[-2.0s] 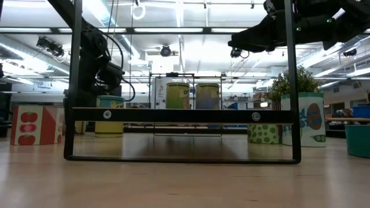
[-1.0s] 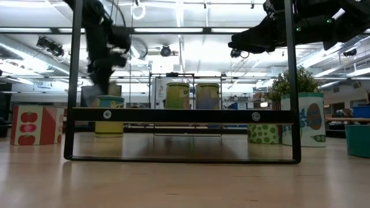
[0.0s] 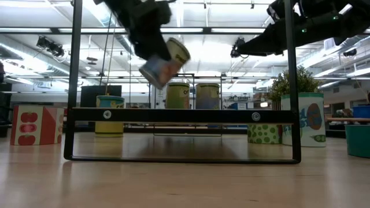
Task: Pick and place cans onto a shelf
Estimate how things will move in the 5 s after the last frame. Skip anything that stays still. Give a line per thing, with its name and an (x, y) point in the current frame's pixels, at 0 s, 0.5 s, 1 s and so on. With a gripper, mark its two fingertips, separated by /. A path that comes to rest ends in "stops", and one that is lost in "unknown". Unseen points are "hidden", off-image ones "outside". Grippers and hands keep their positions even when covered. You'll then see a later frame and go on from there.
peach can: (165, 64) (187, 77) (202, 81) (211, 86) (211, 90) (212, 91) stops
robot's left gripper: (167, 68)/(171, 59) (188, 80)/(192, 76) (198, 72)/(207, 64) (207, 92)/(220, 88) (206, 93)/(219, 91) (207, 94)/(220, 91) (209, 93)/(223, 90) (210, 92)/(223, 89) (210, 92)/(224, 89) (211, 91)/(224, 91) (211, 89)/(226, 87)

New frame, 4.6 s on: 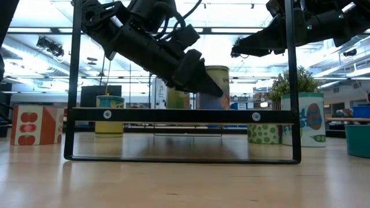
robot's left gripper: (209, 93)/(223, 94) (212, 89)/(226, 87) (212, 73)/(223, 75) (196, 72)/(198, 75) (188, 88)/(188, 89) (188, 90)/(189, 87) (200, 94)/(205, 91) (199, 93)/(206, 92) (196, 94)/(205, 95) (199, 90)/(209, 90) (198, 91)/(208, 91)
robot's right gripper: (238, 44)/(232, 50) (238, 44)/(232, 50) (238, 44)/(232, 50) (238, 44)/(232, 50) (235, 32)/(231, 48) (234, 68)/(233, 73) (228, 81)/(229, 83) (223, 87)/(228, 85) (222, 89)/(230, 88) (222, 87)/(228, 86) (221, 90)/(229, 88)

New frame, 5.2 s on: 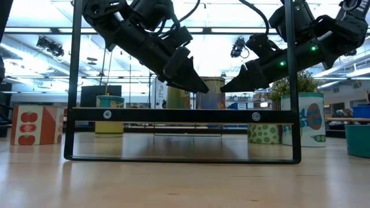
teal and yellow corn can: (110, 116) (110, 116) (110, 116) (110, 116) (111, 116) (113, 116) (115, 116) (118, 115) (124, 106) (136, 89) (151, 83)
robot's left gripper: (198, 90)/(209, 90) (178, 91)/(180, 90) (125, 83)/(122, 81) (88, 99)/(85, 103) (92, 118)/(98, 121) (104, 120)/(111, 121) (115, 114)/(116, 116) (117, 113)/(116, 116) (124, 105)/(125, 104) (135, 89)/(136, 86) (150, 84)/(151, 78)
robot's right gripper: (221, 90)/(229, 88) (222, 86)/(228, 85) (222, 85)/(229, 84) (222, 83)/(228, 82) (221, 82)/(228, 82) stops

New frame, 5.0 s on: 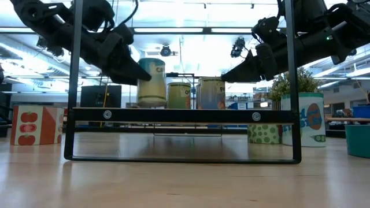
teal and yellow corn can: (151, 83) (167, 89) (177, 93) stops
robot's left gripper: (150, 84)/(151, 78) (163, 93)/(169, 89) (173, 97)/(179, 94) (172, 101)/(178, 96) (173, 99)/(179, 96) (173, 99)/(179, 95) (174, 99)/(180, 94) (175, 91)/(183, 86) (179, 68)/(187, 61) (185, 53)/(189, 41) (181, 67)/(172, 53)

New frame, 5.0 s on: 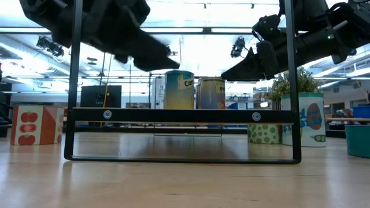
robot's left gripper: (181, 67)/(172, 53) (173, 88)/(166, 76) (178, 94)/(180, 87) (179, 92)/(182, 84) (185, 98)/(193, 93) (186, 93)/(196, 91) (182, 85)/(184, 77) (161, 87)/(159, 76) (148, 89)/(146, 79) (128, 93)/(121, 83) (129, 91)/(123, 81)
robot's right gripper: (221, 77)/(226, 79) (221, 77)/(226, 79) (221, 76)/(226, 78) (221, 75)/(226, 78) (224, 71)/(227, 79) (225, 75)/(228, 81) (227, 68)/(226, 79) (238, 84)/(236, 87) (249, 109)/(247, 108) (263, 133)/(258, 128) (264, 133)/(261, 130)

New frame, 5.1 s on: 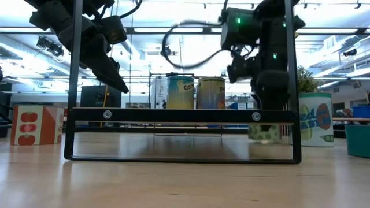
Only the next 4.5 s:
green dotted pea can: (265, 127) (239, 81) (223, 88) (218, 95) (214, 102) stops
robot's left gripper: (129, 91)/(122, 82) (129, 91)/(123, 82) (130, 90)/(125, 80) (129, 91)/(124, 81) (129, 91)/(124, 81) (129, 91)/(124, 80) (128, 91)/(118, 78) (102, 84)/(87, 68) (41, 97)/(20, 80) (29, 116)/(3, 115)
robot's right gripper: (265, 130)/(262, 127) (238, 85)/(235, 89) (222, 97)/(219, 101) (214, 93)/(211, 97) (213, 91)/(218, 90) (210, 90)/(219, 86) (208, 78)/(215, 78) (232, 57)/(235, 58) (237, 76)/(240, 74) (234, 75)/(237, 73)

